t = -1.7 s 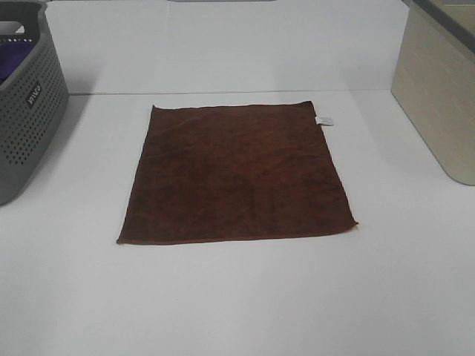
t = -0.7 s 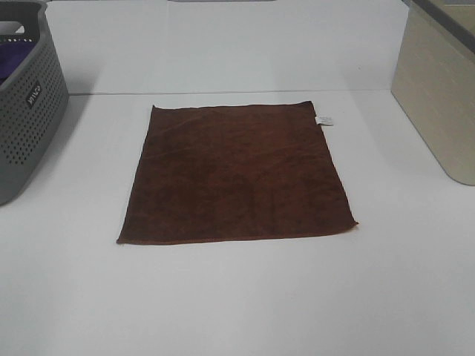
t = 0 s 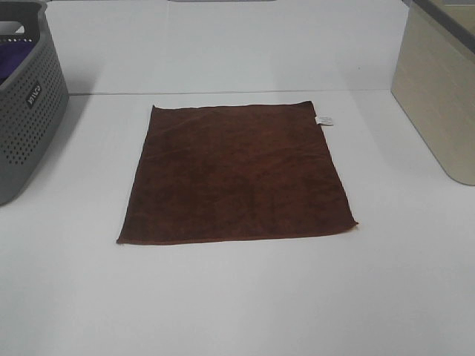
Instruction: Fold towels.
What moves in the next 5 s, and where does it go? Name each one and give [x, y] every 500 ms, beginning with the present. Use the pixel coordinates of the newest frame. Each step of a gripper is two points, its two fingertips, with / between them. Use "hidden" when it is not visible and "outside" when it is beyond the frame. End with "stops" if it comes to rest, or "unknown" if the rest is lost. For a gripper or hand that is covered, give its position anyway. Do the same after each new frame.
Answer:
left gripper: outside outside outside outside outside outside outside outside [74, 157]/[22, 183] [123, 174]/[81, 201] [146, 185]/[110, 212]
right gripper: outside outside outside outside outside outside outside outside [406, 158]/[459, 181] [361, 159]/[404, 180] [343, 177]/[379, 198]

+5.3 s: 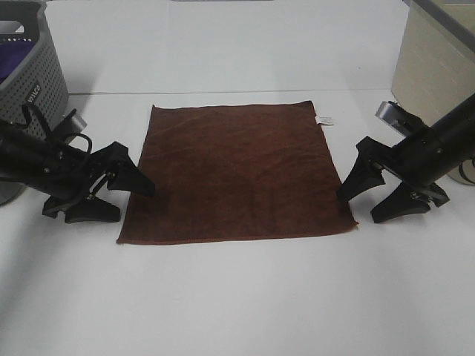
brown towel: [237, 176] [240, 176] [236, 191] [233, 207] [230, 210] [229, 178] [227, 170] [226, 169] [226, 162] [226, 163] [226, 167]
left gripper: [154, 191]/[120, 216] [194, 198]/[153, 218] [176, 226]/[148, 240] [154, 254]/[139, 263] [141, 250]/[138, 255] [156, 159]/[153, 163] [164, 136]/[161, 138] [160, 137]/[156, 139] [159, 131]/[155, 134] [165, 139]/[145, 143] [170, 150]/[130, 154]
right gripper: [339, 195]/[373, 217] [309, 194]/[343, 214] [315, 221]/[338, 235] [322, 249]/[334, 258] [324, 245]/[327, 250] [307, 158]/[311, 162] [293, 144]/[297, 148] [296, 144]/[300, 148] [297, 131]/[301, 134] [289, 132]/[311, 141] [280, 137]/[325, 154]

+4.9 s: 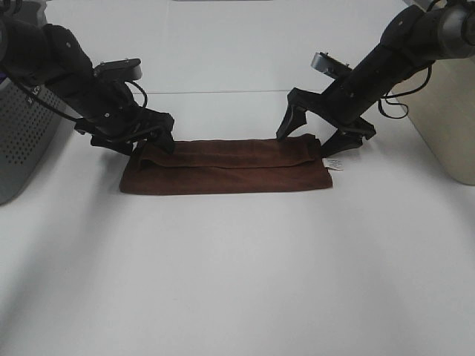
brown towel: [226, 167] [226, 167] [226, 167] [205, 159] [190, 152] [214, 154] [234, 156] [241, 158] stops
left gripper: [172, 151]/[134, 154] [154, 148]/[107, 156] [163, 157]/[125, 171] [141, 132]/[122, 139] [132, 111]/[128, 113] [202, 119]/[198, 121] [266, 118]/[250, 128] [268, 90]/[224, 117] [200, 69]/[160, 92] [189, 76]/[149, 97] [182, 79]/[142, 99]
right gripper: [278, 137]/[322, 154] [292, 136]/[342, 150] [294, 138]/[345, 152] [296, 139]/[346, 151] [297, 140]/[347, 151] [296, 140]/[347, 151] [294, 138]/[344, 151] [276, 111]/[320, 136] [245, 70]/[279, 111] [249, 106]/[286, 139] [267, 110]/[311, 137]

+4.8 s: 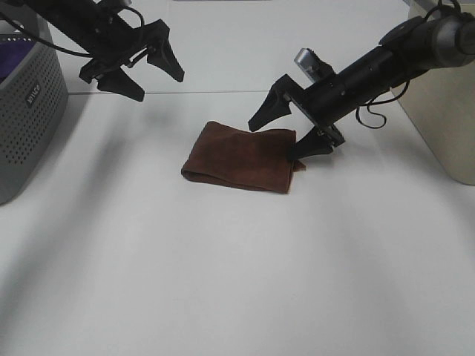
right gripper: [252, 128]/[291, 156] [290, 85]/[341, 109] [341, 78]/[405, 96] [420, 191]/[472, 207] [462, 283]/[474, 310] outside outside outside outside outside outside

